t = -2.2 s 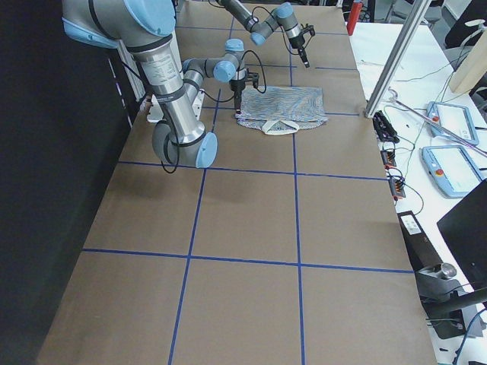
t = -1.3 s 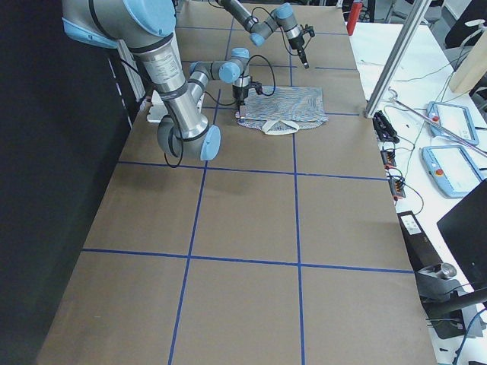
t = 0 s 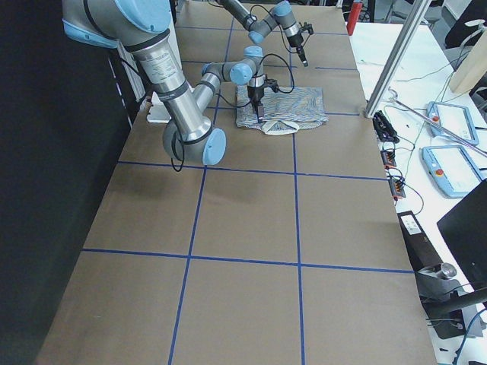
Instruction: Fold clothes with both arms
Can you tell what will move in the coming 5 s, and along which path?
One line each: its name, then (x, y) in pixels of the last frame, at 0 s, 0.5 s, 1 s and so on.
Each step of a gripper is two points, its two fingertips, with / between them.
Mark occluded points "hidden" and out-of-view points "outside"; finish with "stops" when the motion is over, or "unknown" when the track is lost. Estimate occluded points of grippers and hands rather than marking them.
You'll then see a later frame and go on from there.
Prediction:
robot's left gripper: (306, 66)/(307, 68) (305, 65)/(306, 67) (305, 65)/(306, 67) (305, 64)/(305, 66) (304, 63)/(305, 65) (304, 63)/(305, 65) (304, 63)/(305, 65) (304, 63)/(304, 65) (304, 63)/(304, 65) (284, 63)/(286, 64) (249, 76)/(251, 77)
robot's right gripper: (254, 115)/(259, 124) (263, 115)/(267, 123) (273, 123)/(278, 132) (271, 123)/(275, 133) (263, 109)/(259, 120) (254, 113)/(245, 121) (250, 117)/(241, 125) (247, 120)/(241, 125) (244, 120)/(243, 120) (243, 114)/(242, 115) (242, 114)/(242, 115)

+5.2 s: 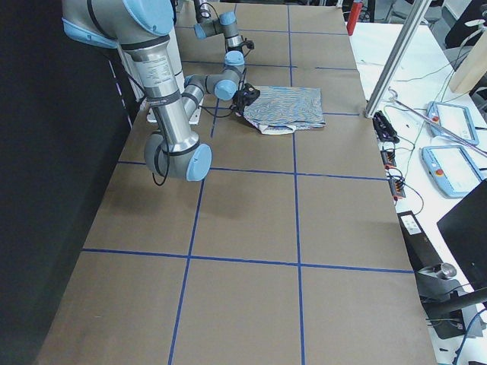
striped shirt with white collar: (282, 109) (282, 109) (283, 109) (285, 110) (287, 111) (290, 112) (293, 112) (296, 112) stops
robot's left gripper: (242, 81)/(244, 82) (236, 87)/(238, 89) (237, 88)/(237, 88) (236, 81)/(236, 81) (255, 70)/(255, 70) (284, 70)/(284, 70) (305, 81)/(305, 81) (327, 73)/(328, 76) (314, 67)/(315, 68) (298, 58)/(298, 58) (299, 30)/(299, 30)
robot's right gripper: (242, 114)/(242, 115) (242, 114)/(242, 115) (242, 114)/(242, 115) (239, 112)/(239, 112) (258, 99)/(257, 100) (289, 103)/(289, 103) (311, 111)/(310, 112) (330, 108)/(320, 116) (330, 102)/(317, 114) (326, 120)/(315, 135) (319, 170)/(317, 190)

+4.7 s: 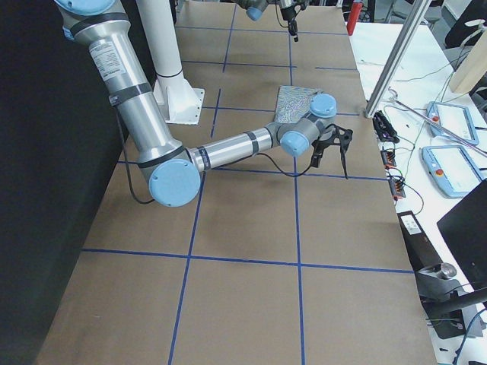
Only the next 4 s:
robot's left gripper: (297, 48)/(297, 48) (301, 18)/(301, 19) outside/(293, 5) outside/(276, 2) outside/(273, 1) stops
robot's right gripper: (324, 139)/(316, 156) (315, 191)/(316, 213) (304, 216)/(309, 239) (297, 220)/(300, 244) (292, 220)/(295, 244) (290, 221)/(293, 245) (289, 222)/(292, 246) (289, 226)/(292, 251) (290, 227)/(294, 251)

